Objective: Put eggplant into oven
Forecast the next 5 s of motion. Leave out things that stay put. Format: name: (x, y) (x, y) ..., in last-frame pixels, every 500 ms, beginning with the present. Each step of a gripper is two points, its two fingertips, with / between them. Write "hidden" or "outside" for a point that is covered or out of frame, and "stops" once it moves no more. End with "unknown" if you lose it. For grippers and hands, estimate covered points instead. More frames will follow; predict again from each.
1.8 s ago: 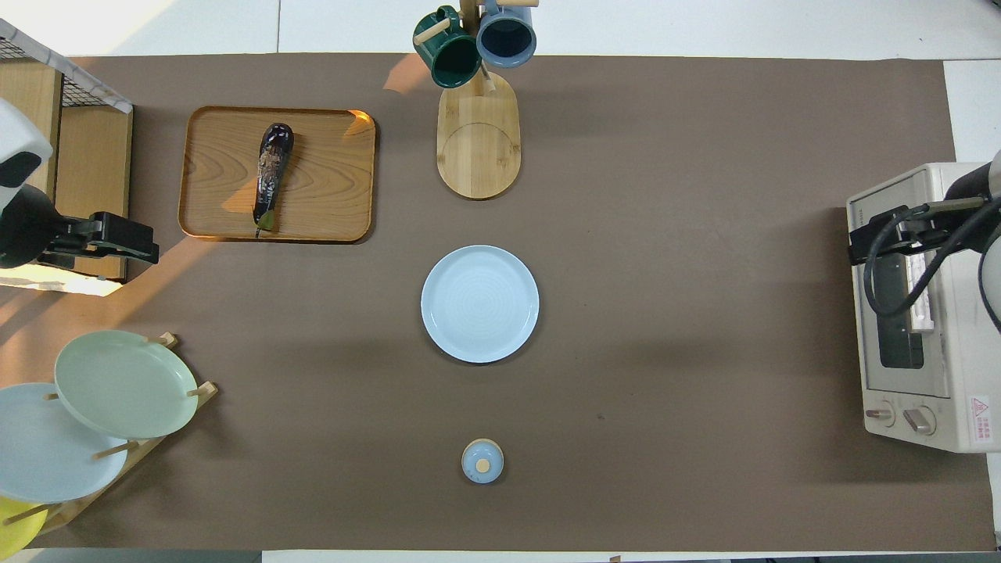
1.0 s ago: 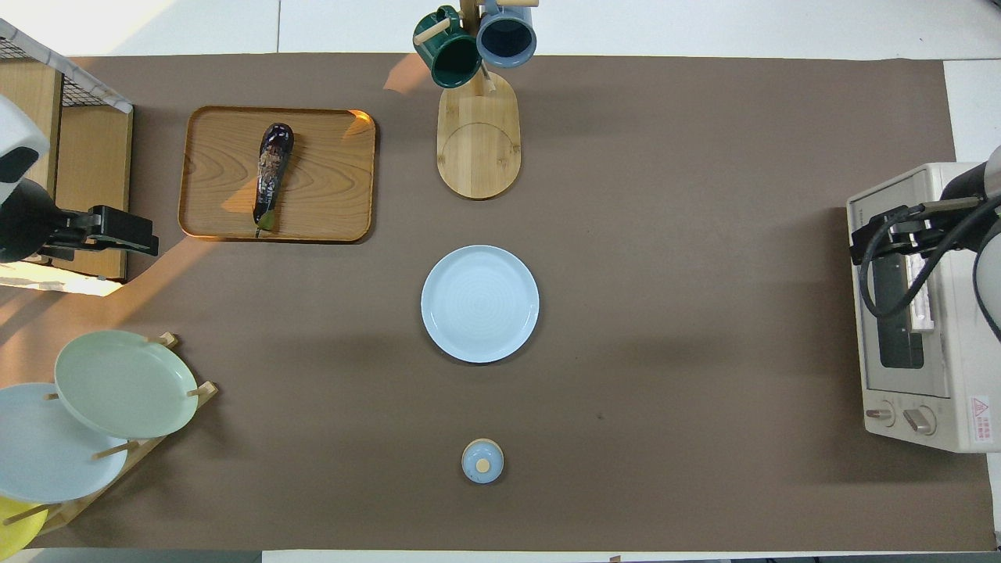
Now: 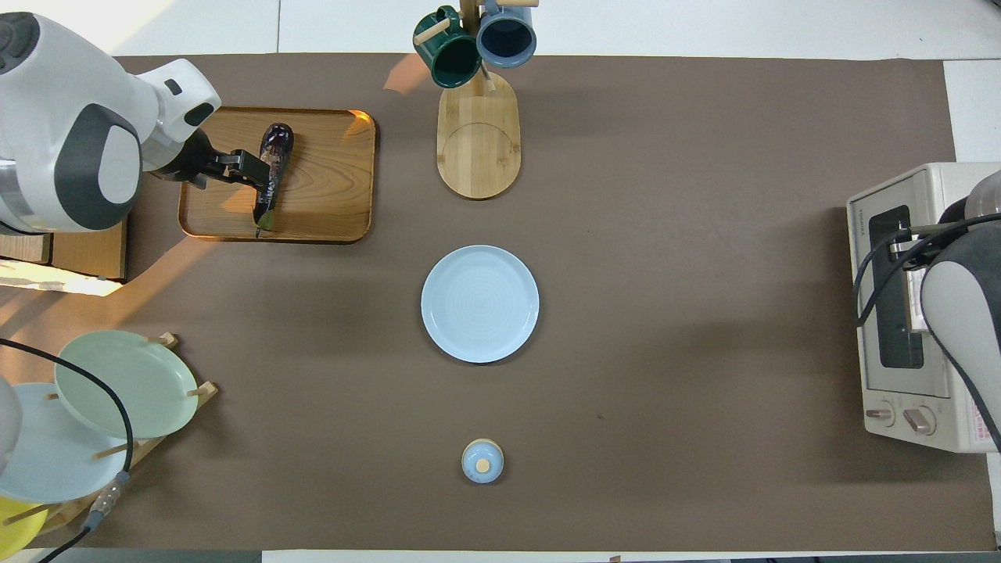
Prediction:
purple eggplant: (272, 175) (272, 175) (272, 175) (272, 175) (271, 174) (259, 169) (282, 183) (358, 222) (452, 309) (477, 325) (475, 319)
oven door with glass window: (898, 286) (898, 286) (893, 286) (853, 288) (817, 293) stops
robot's left gripper: (259, 183)/(201, 181) (282, 166)/(230, 157) (292, 174)/(243, 163) (288, 178)/(252, 169) (278, 175)/(260, 171) (267, 171)/(247, 168) (290, 188)/(268, 187) (357, 215)/(333, 218) (481, 316)/(459, 319) (488, 318)/(469, 321) (485, 299)/(439, 306)
robot's right gripper: (910, 260)/(909, 260) (912, 273)/(912, 273) (895, 273)/(894, 273) (817, 277)/(816, 277) (757, 281)/(757, 281) (749, 283)/(749, 283) (746, 269)/(718, 272) (755, 257)/(694, 266) (810, 239)/(738, 248) (811, 231)/(739, 238) (790, 232)/(720, 242)

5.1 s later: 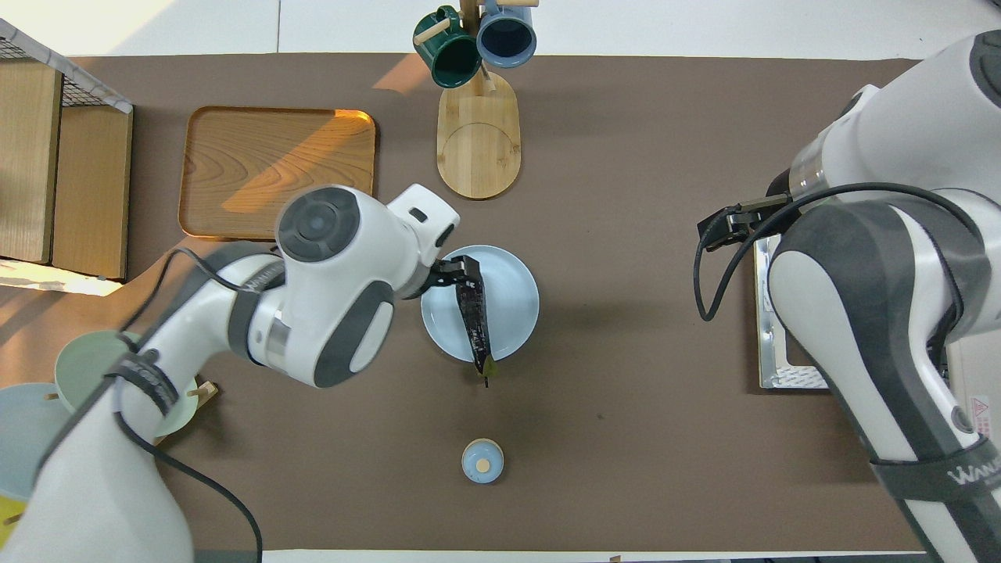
purple eggplant: (474, 317) (474, 317) (474, 317) (473, 319) (512, 303) (605, 261) hidden hidden hidden hidden hidden
light blue plate: (480, 303) (480, 303) (480, 303) (479, 304) (507, 290) (590, 257) (779, 281) (870, 278) (898, 285) (891, 291) (891, 294)
robot's left gripper: (463, 276)/(405, 284) (306, 214)/(242, 218) (225, 224)/(158, 225) (218, 242)/(147, 241) (201, 257)/(124, 253) (199, 267)/(121, 263) (199, 242)/(120, 242) (194, 241)/(115, 244) (169, 238)/(91, 244) stops
robot's right gripper: (780, 232)/(710, 242) (552, 272)/(487, 277) (439, 297)/(385, 302) (436, 307)/(409, 309) (438, 309)/(436, 310) (525, 267)/(524, 268) (709, 291)/(707, 292) (825, 296)/(823, 296) (840, 310)/(838, 311) (856, 310)/(833, 317) (779, 289)/(770, 292)

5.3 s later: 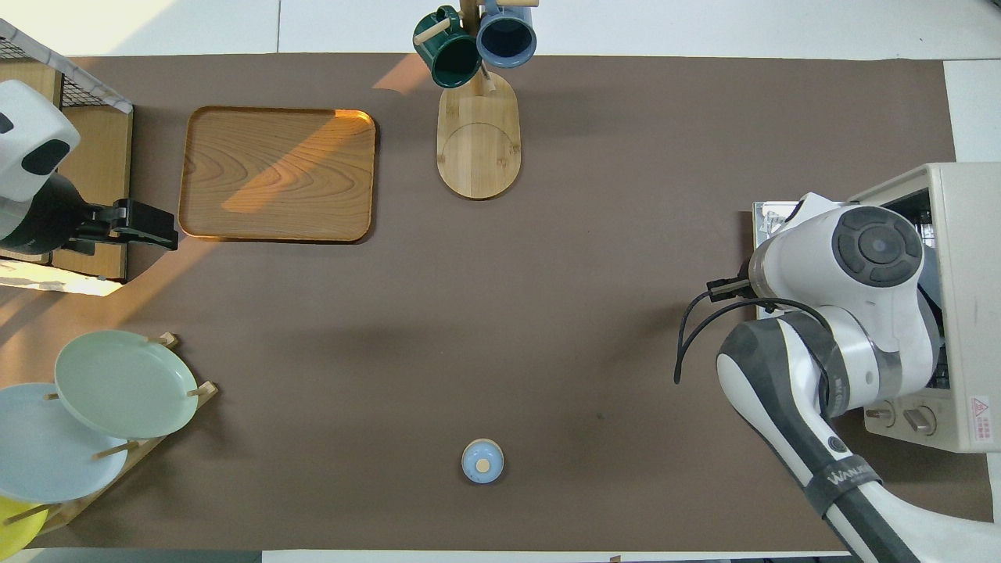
oven door with glass window: (812, 294) (812, 294) (812, 294) (817, 292) (856, 288) (888, 286) (898, 286) stops
robot's right gripper: (737, 286)/(736, 286) (743, 299)/(742, 299) (743, 306)/(742, 306) (758, 300)/(757, 300) (839, 266)/(838, 267) (907, 280)/(907, 280) (931, 275)/(907, 282) (943, 263)/(873, 281) (930, 260)/(853, 276) stops

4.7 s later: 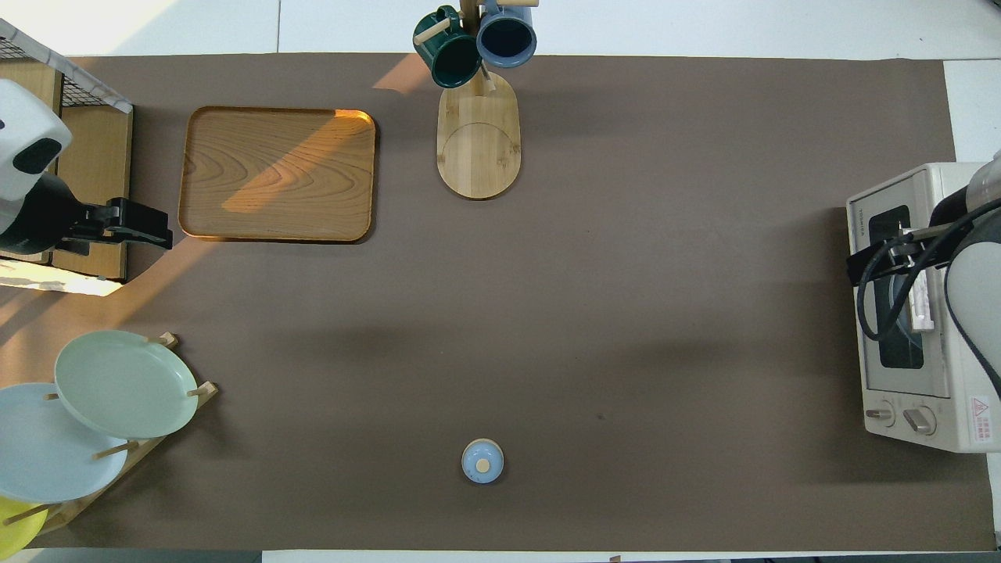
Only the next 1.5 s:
robot's right gripper: (934, 259)/(856, 276) (945, 255)/(865, 270) (954, 252)/(873, 263) (942, 250)/(863, 260)

